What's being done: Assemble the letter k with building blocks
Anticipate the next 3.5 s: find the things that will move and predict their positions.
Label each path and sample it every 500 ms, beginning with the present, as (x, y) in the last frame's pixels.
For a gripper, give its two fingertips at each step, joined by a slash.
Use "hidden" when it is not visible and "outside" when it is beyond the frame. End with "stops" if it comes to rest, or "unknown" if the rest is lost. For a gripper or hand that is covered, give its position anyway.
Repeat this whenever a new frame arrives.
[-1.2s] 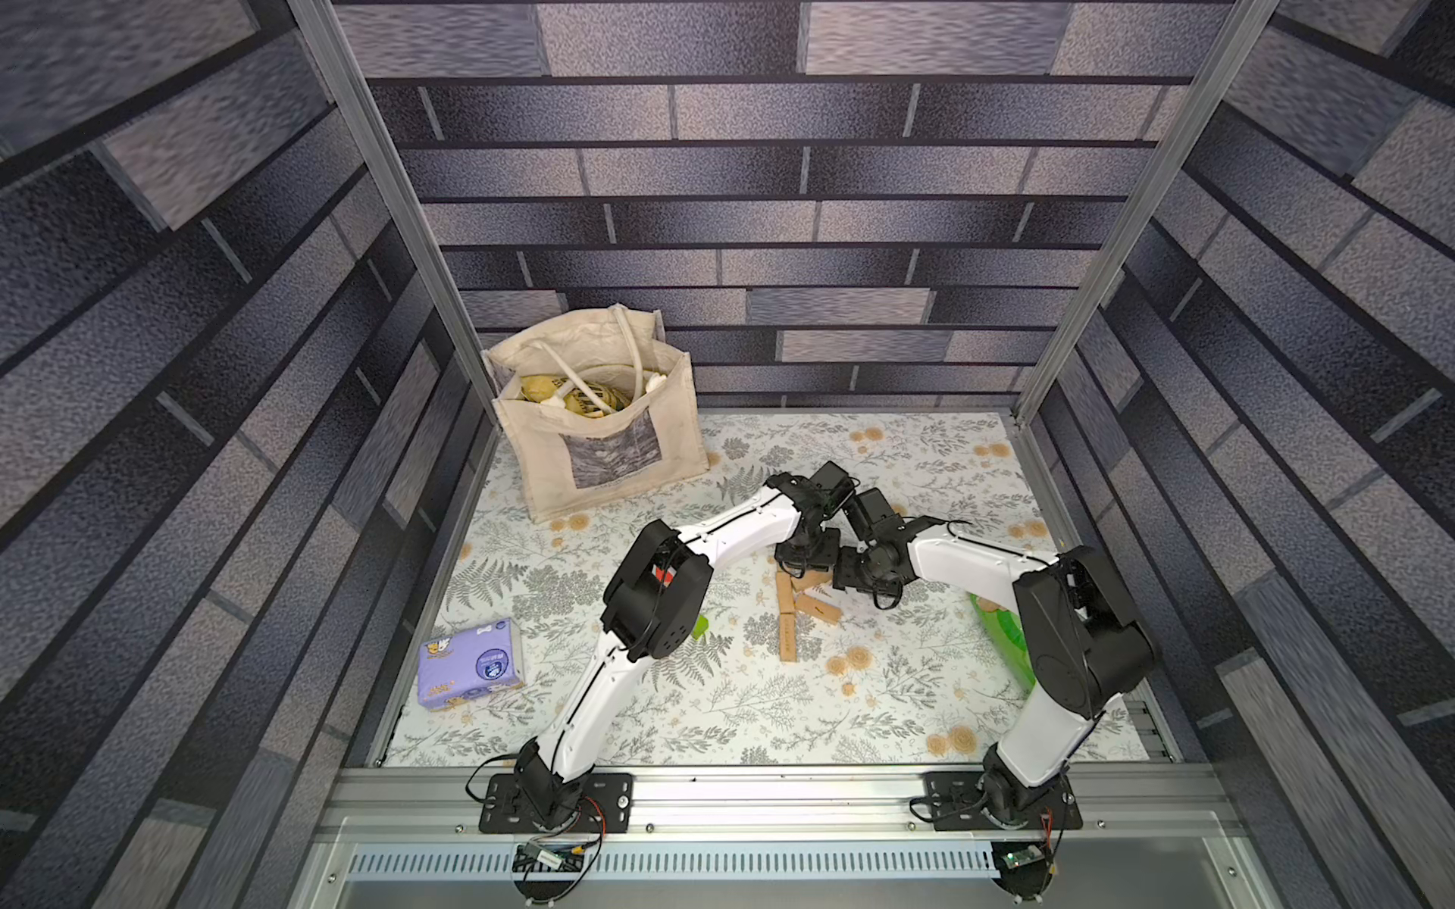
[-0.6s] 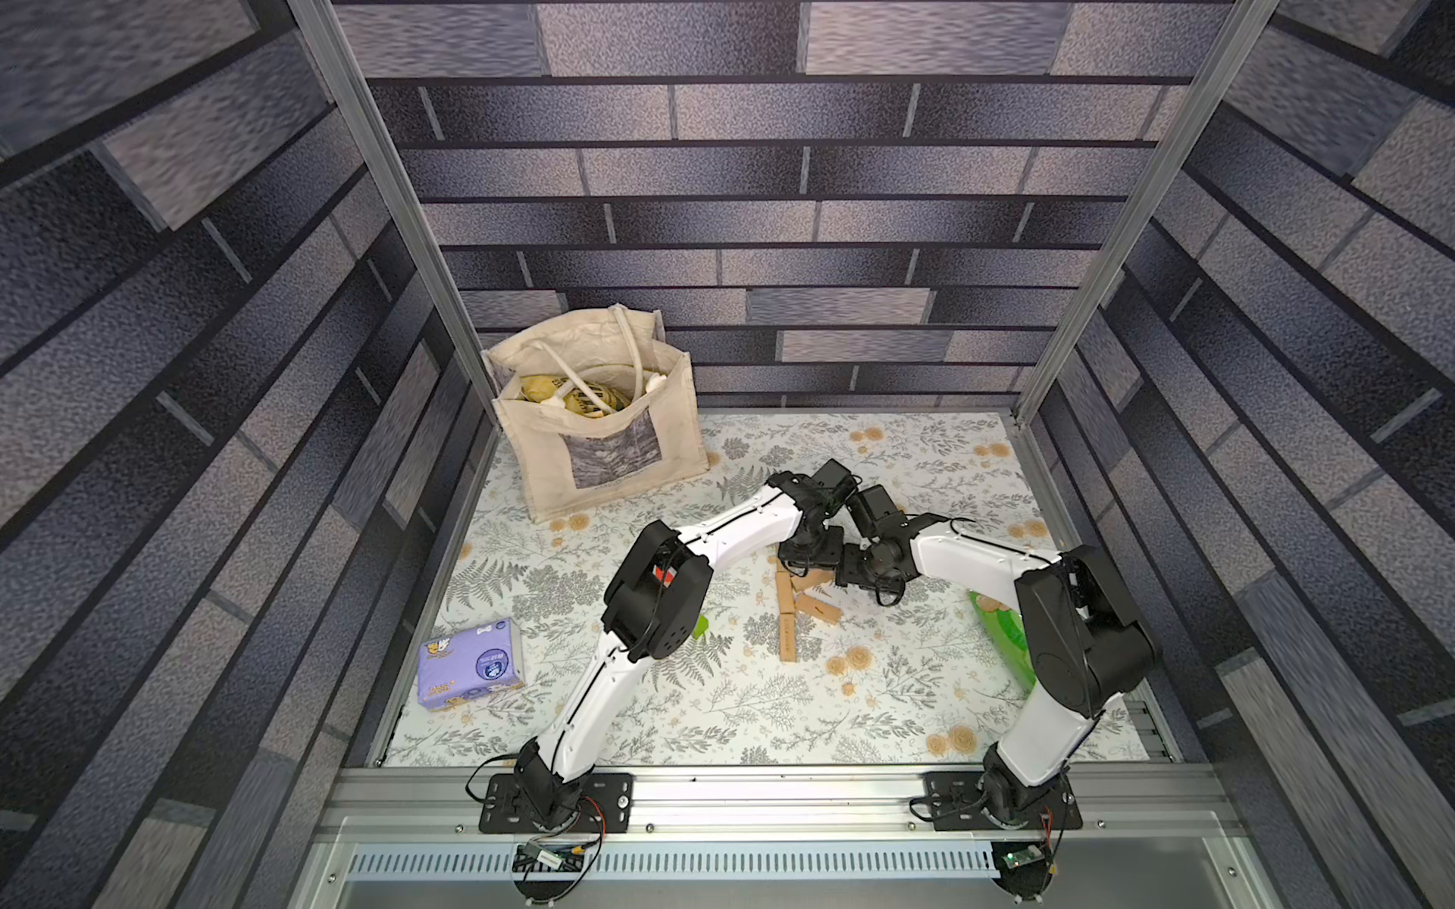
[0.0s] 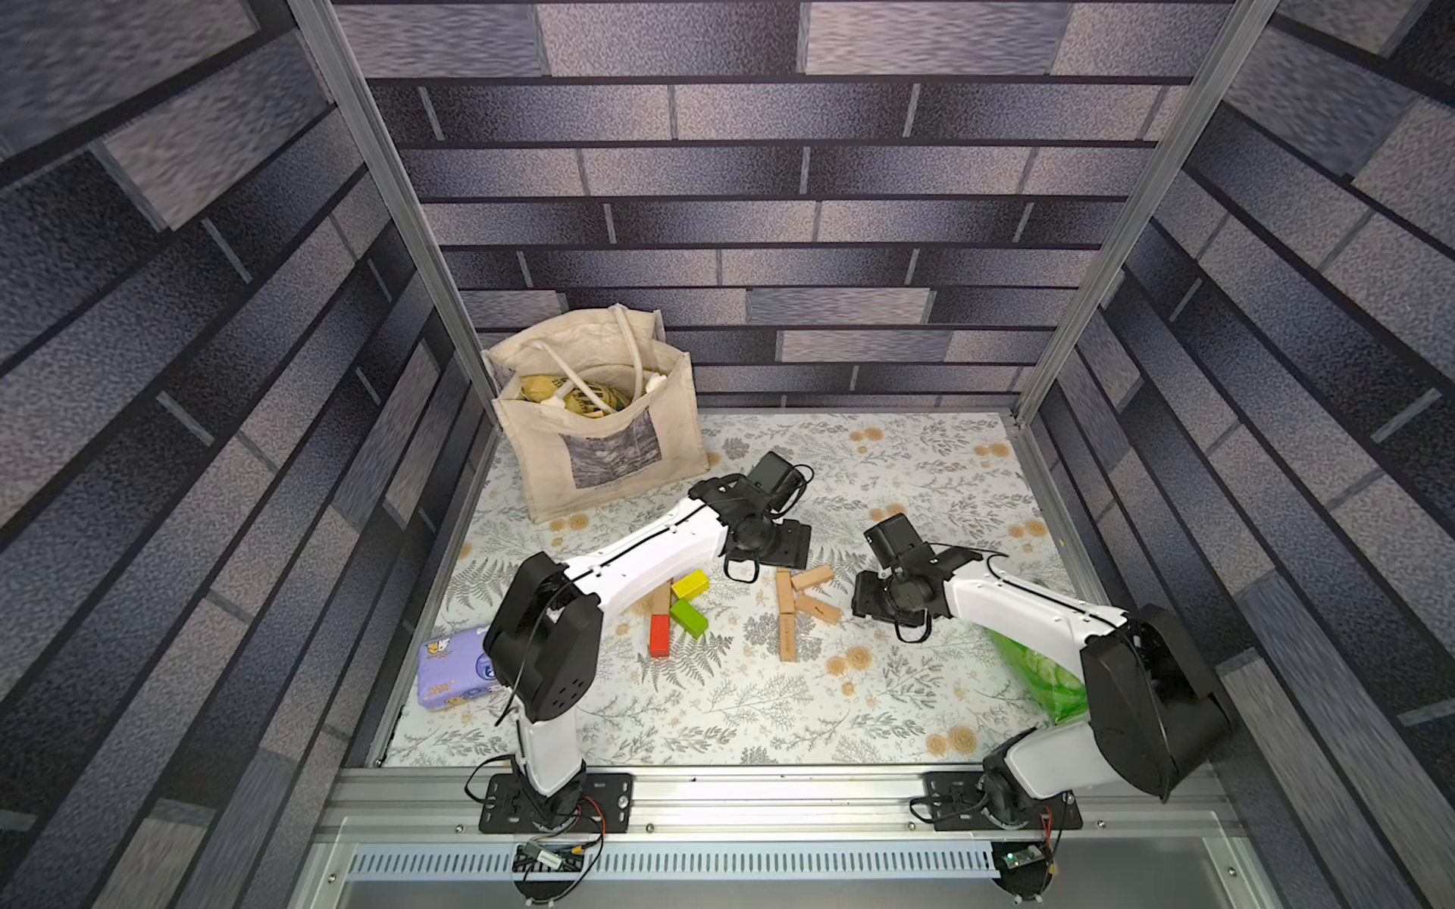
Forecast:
robot's left gripper: (761, 550)/(804, 555) (702, 551)/(758, 554) (692, 556)/(747, 557) (692, 558)/(747, 559) (691, 561)/(746, 562) (688, 560)/(743, 562) (535, 561)/(595, 546) (532, 565)/(586, 552)
robot's right gripper: (852, 604)/(883, 611) (848, 623)/(877, 631) (846, 618)/(876, 626) (845, 614)/(875, 622) (843, 611)/(874, 619) (859, 601)/(905, 610) (888, 559)/(947, 558) (905, 558)/(962, 553)

